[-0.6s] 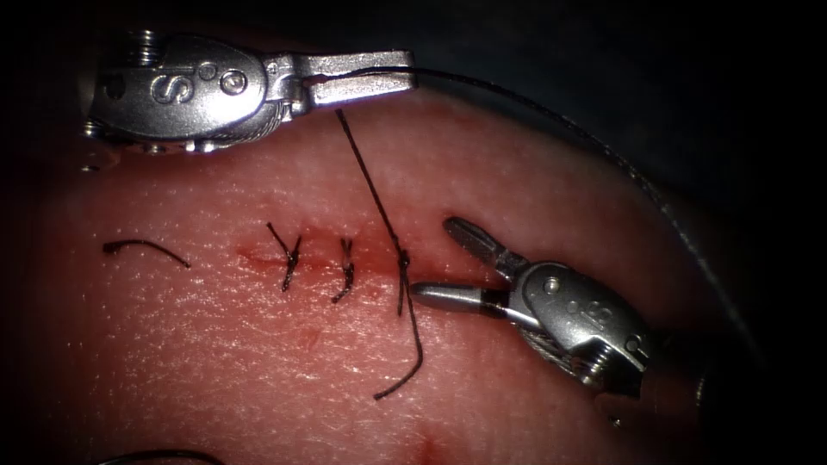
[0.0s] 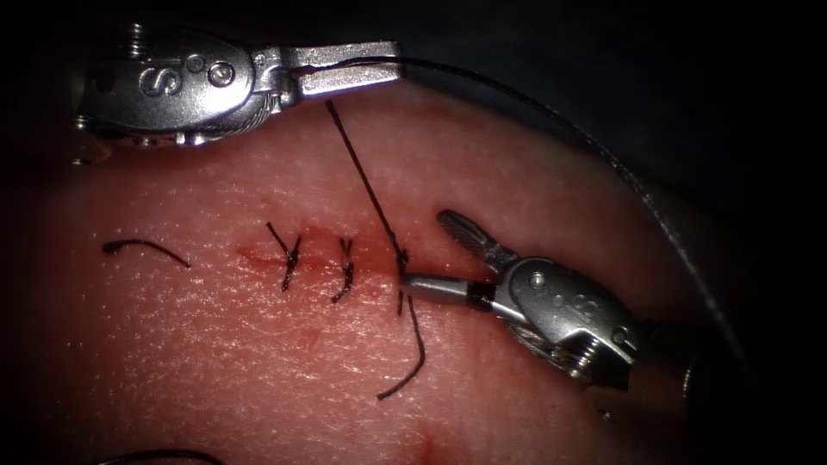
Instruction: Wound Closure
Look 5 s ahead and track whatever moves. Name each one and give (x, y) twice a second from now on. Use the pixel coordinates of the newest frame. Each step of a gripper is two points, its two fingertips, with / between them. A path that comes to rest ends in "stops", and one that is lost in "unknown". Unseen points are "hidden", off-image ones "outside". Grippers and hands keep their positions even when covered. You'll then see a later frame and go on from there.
long black suture thread: (519, 94) (520, 95) (521, 95) (524, 96) (529, 99) (528, 97) (526, 95) (521, 92) (505, 89) (477, 114) (428, 159)
left gripper: (399, 49)/(401, 72) (400, 48)/(402, 72) (400, 47)/(402, 71) (402, 48)/(405, 72) (409, 51)/(412, 76) (407, 49)/(410, 74) (405, 46)/(407, 71) (400, 43)/(403, 68) (385, 37)/(388, 62) (365, 39)/(366, 63) (343, 50)/(343, 72)
right gripper: (441, 214)/(402, 282) (409, 206)/(371, 272) (378, 197)/(341, 263) (350, 189)/(314, 255) (340, 184)/(304, 250) (341, 179)/(305, 244) (342, 173)/(306, 239) (351, 174)/(315, 241) (394, 200)/(359, 268) (462, 203)/(427, 273) (523, 203)/(488, 272)

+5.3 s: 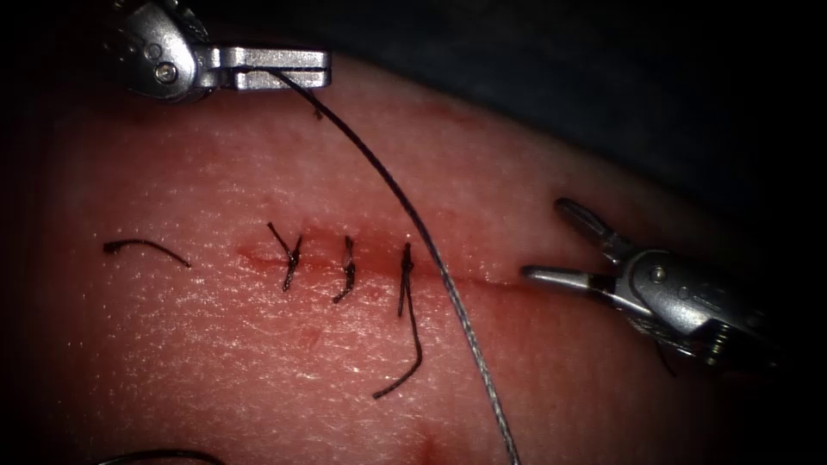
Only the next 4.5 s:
long black suture thread: (395, 189) (569, 129) (597, 174) (603, 189) (599, 181) (545, 227) (547, 234) (563, 218) (580, 201) (589, 191)
left gripper: (329, 58)/(329, 79) (490, 67)/(488, 85) (543, 146)/(540, 160) (564, 172)/(562, 202) (523, 124)/(526, 231) (470, 87)/(474, 205) (419, 57)/(415, 189) (368, 97)/(363, 228) (316, 137)/(310, 267) (286, 161)/(279, 291)
right gripper: (558, 203)/(522, 271) (664, 217)/(649, 253) outside outside outside (761, 194)/(745, 222) (716, 193)/(698, 227) (665, 237)/(646, 285) (614, 280)/(594, 344) (583, 306)/(563, 378)

